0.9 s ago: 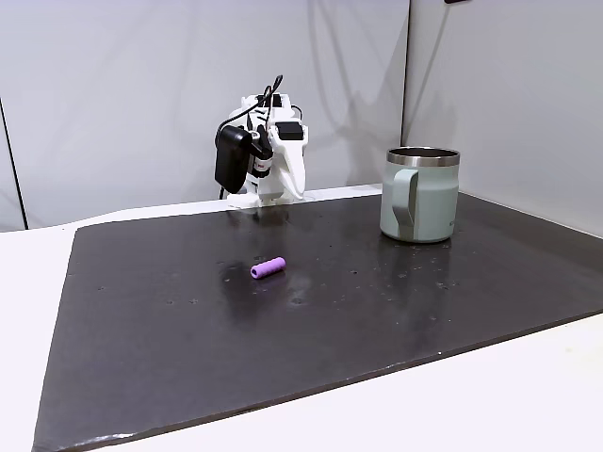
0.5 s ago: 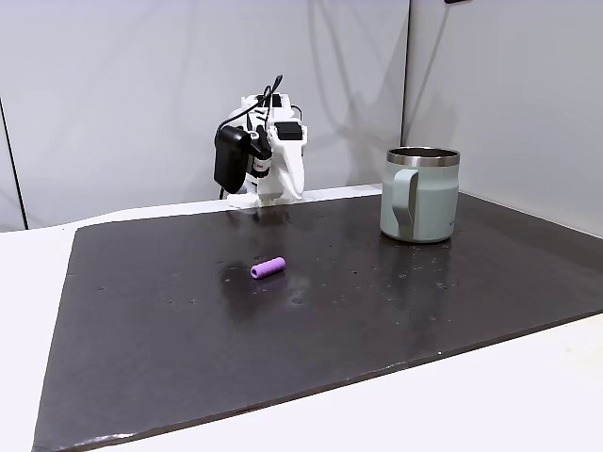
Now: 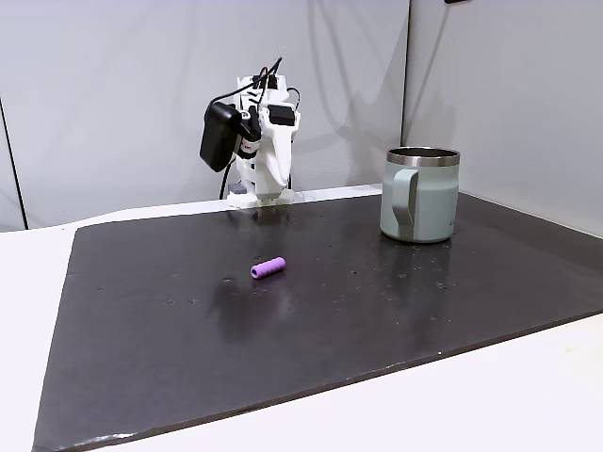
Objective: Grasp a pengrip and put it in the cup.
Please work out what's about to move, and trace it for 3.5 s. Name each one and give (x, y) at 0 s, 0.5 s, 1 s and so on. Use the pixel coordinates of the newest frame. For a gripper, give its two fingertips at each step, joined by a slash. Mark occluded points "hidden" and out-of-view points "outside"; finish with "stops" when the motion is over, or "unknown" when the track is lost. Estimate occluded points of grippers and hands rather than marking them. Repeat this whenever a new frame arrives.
purple pen grip: (268, 267) (268, 267) (268, 267) (268, 267) (268, 265) (279, 249) (339, 189) (398, 129)
white robot gripper: (285, 186)/(280, 187) (253, 178)/(249, 180) (263, 228)/(247, 230) (275, 262)/(253, 260) (275, 268)/(258, 263) (281, 250)/(272, 246) (342, 189)/(332, 188) (403, 127)/(392, 130)

